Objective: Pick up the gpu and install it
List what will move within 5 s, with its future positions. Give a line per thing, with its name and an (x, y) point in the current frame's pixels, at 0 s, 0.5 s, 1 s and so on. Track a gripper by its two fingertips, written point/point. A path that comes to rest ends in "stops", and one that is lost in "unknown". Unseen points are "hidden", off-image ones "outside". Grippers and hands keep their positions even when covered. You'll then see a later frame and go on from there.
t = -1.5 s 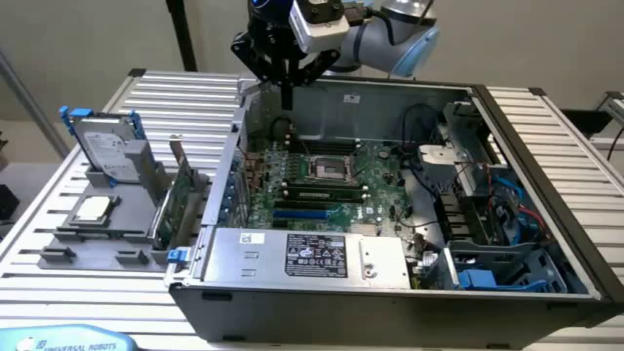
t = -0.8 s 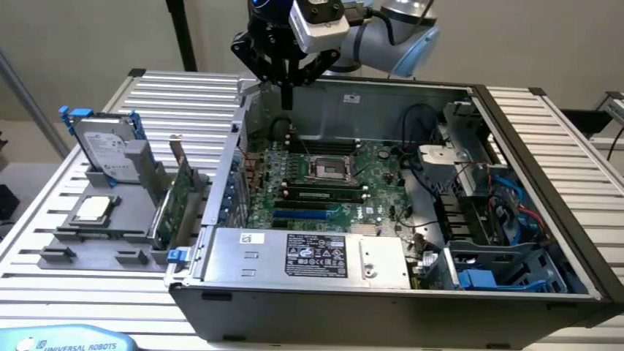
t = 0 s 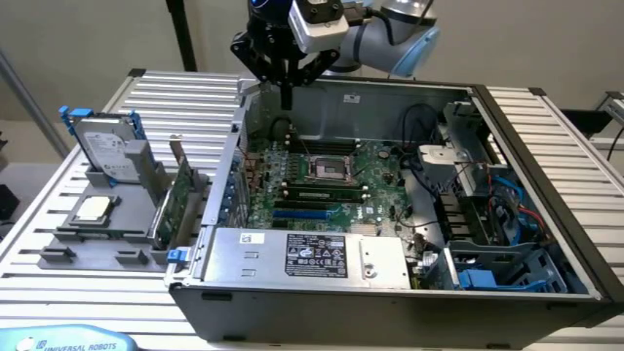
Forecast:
gripper: (288, 107)/(288, 107) (276, 110)/(276, 110) (259, 114)/(258, 114) (241, 116)/(241, 116) (223, 119)/(223, 119) (205, 121)/(204, 121) (186, 123)/(186, 122) (168, 125)/(167, 125) (150, 126)/(150, 126) (139, 127)/(138, 127) (139, 127)/(138, 127)

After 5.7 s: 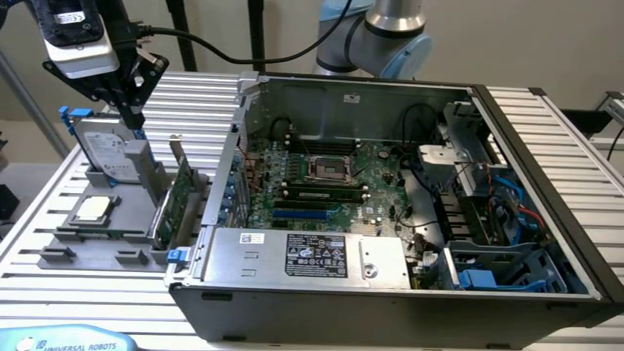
gripper: (139, 127)/(138, 127) (143, 127)/(134, 127) (150, 127)/(127, 126) (155, 126)/(120, 124) (157, 131)/(123, 129) (159, 137)/(125, 135) (161, 142)/(128, 140) (163, 147)/(131, 145) (166, 152)/(134, 150) (168, 157)/(136, 155) (169, 162)/(138, 161)

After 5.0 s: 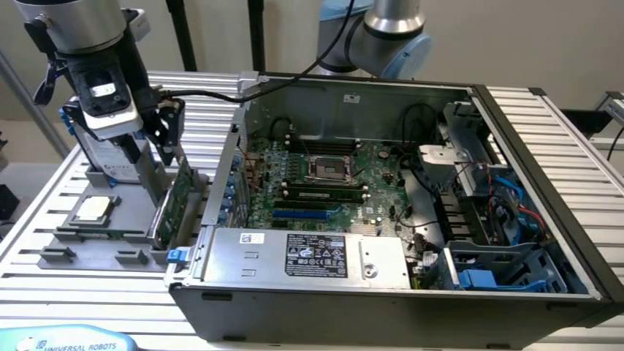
gripper: (169, 162)/(138, 161) (170, 169)/(139, 168) (171, 176)/(141, 174) (172, 182)/(142, 180) (174, 187)/(144, 186) (176, 191)/(146, 190) (178, 195)/(148, 194) (179, 199)/(150, 197) (181, 202)/(153, 201) stops

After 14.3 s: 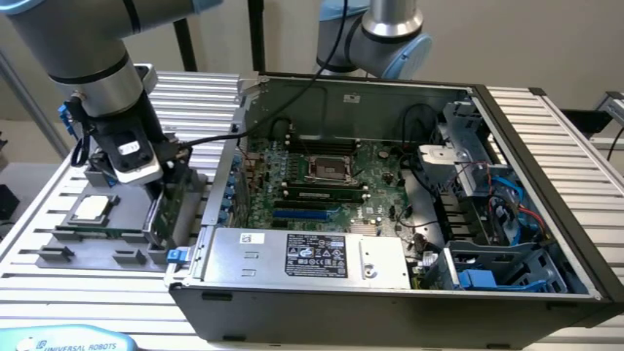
green graphics card: (166, 196) (164, 188) (162, 181) (160, 173) (158, 166) (161, 156) (165, 145) (175, 133) (188, 121) (202, 109) (220, 110)
gripper: (171, 196)/(160, 196) (169, 191)/(158, 191) (165, 181)/(154, 181) (163, 171)/(151, 171) (162, 159)/(150, 159) (165, 147)/(152, 147) (171, 134)/(158, 134) (182, 120)/(168, 120) (196, 105)/(182, 105) (212, 94)/(197, 93) (231, 93)/(216, 92)

